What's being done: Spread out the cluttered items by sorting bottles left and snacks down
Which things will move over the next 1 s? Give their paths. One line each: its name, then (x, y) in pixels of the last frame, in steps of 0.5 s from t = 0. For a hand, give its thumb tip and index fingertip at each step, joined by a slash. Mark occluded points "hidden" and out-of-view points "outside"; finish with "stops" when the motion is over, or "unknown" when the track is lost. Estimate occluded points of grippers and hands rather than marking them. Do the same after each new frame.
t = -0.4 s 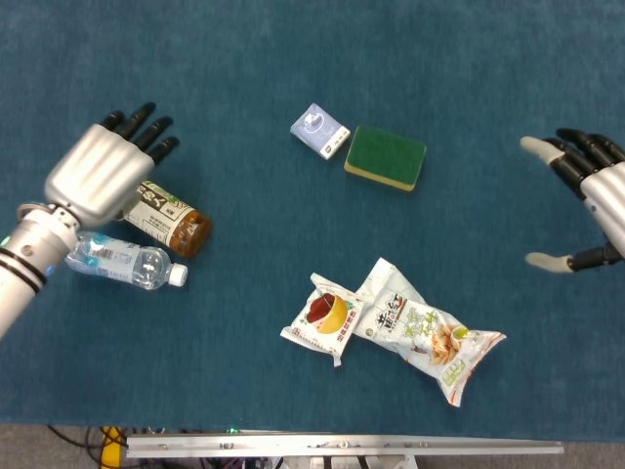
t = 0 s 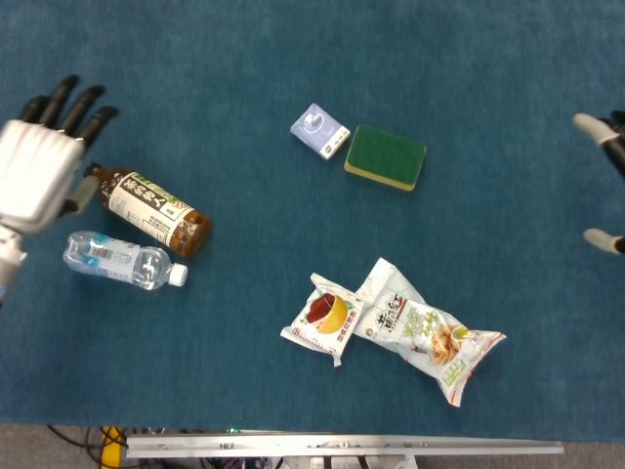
left hand: (94, 179)/(116, 109) (21, 215)/(19, 140) outside

